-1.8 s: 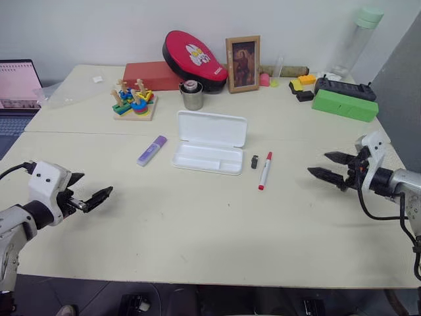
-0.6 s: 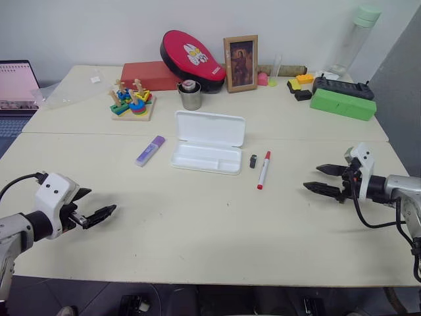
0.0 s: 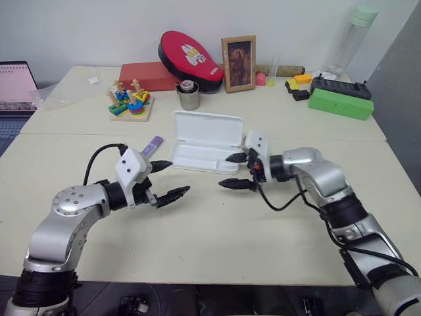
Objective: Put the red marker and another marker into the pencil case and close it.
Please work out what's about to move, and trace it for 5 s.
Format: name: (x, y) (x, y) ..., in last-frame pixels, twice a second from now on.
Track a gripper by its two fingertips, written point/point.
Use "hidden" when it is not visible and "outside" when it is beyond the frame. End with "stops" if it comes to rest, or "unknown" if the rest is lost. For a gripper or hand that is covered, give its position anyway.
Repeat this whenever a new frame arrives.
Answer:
white plastic pencil case: (208, 143) (209, 143) (211, 144) (193, 174) (193, 174) (193, 174) (193, 174) (192, 174) stops
red and white marker: (263, 170) (263, 170) (263, 170) (263, 170) (263, 170) (263, 170) (263, 168) (244, 139) (216, 96) (178, 165) (184, 182)
small black USB drive: hidden hidden hidden (252, 161) (252, 161) (252, 161) (252, 161) (248, 162) (243, 162) hidden (244, 161)
left gripper: (173, 163)/(190, 187) (173, 158)/(191, 180) (173, 157)/(193, 178) (168, 167)/(187, 190) (179, 165)/(197, 189) (200, 159)/(216, 185) (214, 154)/(229, 182) (195, 156)/(213, 180) (165, 160)/(187, 179) (139, 180)/(164, 197) (132, 173)/(159, 190)
right gripper: (225, 159)/(218, 183) (222, 164)/(217, 178) (219, 170)/(216, 174) (210, 202)/(209, 207) (212, 185)/(209, 205) (246, 176)/(233, 189) (266, 173)/(253, 178) (251, 149)/(242, 153) (229, 110)/(221, 116) (195, 166)/(192, 174) (194, 176)/(193, 189)

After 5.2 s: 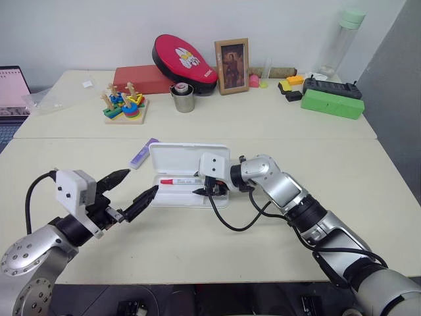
purple highlighter: (144, 153) (144, 153) (144, 153) (144, 153) (131, 137) (152, 138) (176, 190) (178, 196) stops
left gripper: (130, 170)/(159, 186) (124, 161)/(150, 172) (125, 156)/(148, 165) (136, 158)/(150, 163) (123, 144)/(134, 147) (140, 141)/(147, 151) (162, 184)/(163, 198) (165, 186)/(164, 202) (193, 156)/(197, 184) (212, 128)/(228, 153) (208, 122)/(226, 146)
right gripper: (194, 174)/(192, 192) (191, 136)/(181, 162) (186, 94)/(169, 126) (189, 88)/(170, 122) (198, 91)/(181, 124) (214, 114)/(204, 147) (223, 134)/(216, 168) (226, 142)/(218, 176) (243, 144)/(230, 168) (243, 156)/(235, 168) (245, 158)/(240, 163)

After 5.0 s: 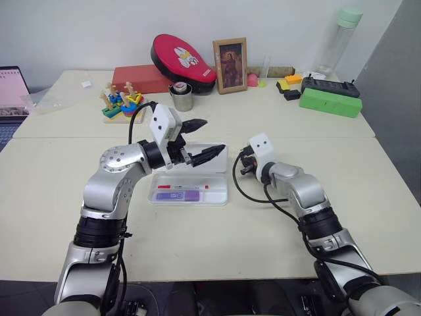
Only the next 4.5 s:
white plastic pencil case: (189, 175) (189, 175) (189, 175) (189, 175) (188, 175) (186, 179) (187, 189) (187, 196) stops
small black USB drive: (244, 160) (239, 159) (210, 192) (212, 196) (211, 197) (209, 198) hidden hidden hidden hidden
left gripper: (207, 122)/(226, 145) (187, 134)/(203, 161) (165, 165)/(174, 196) (160, 161)/(173, 191) (131, 148)/(153, 173) (99, 143)/(129, 161) (105, 151)/(133, 171) (107, 157)/(133, 174) (99, 153)/(126, 165) (84, 147)/(114, 157)
right gripper: (245, 158)/(241, 163) (240, 159)/(237, 163) (210, 189)/(207, 193) (209, 178)/(205, 196) (202, 145)/(198, 166) (199, 133)/(195, 141) (197, 170)/(194, 175) (210, 184)/(207, 190) (243, 156)/(236, 168) (262, 144)/(253, 161)

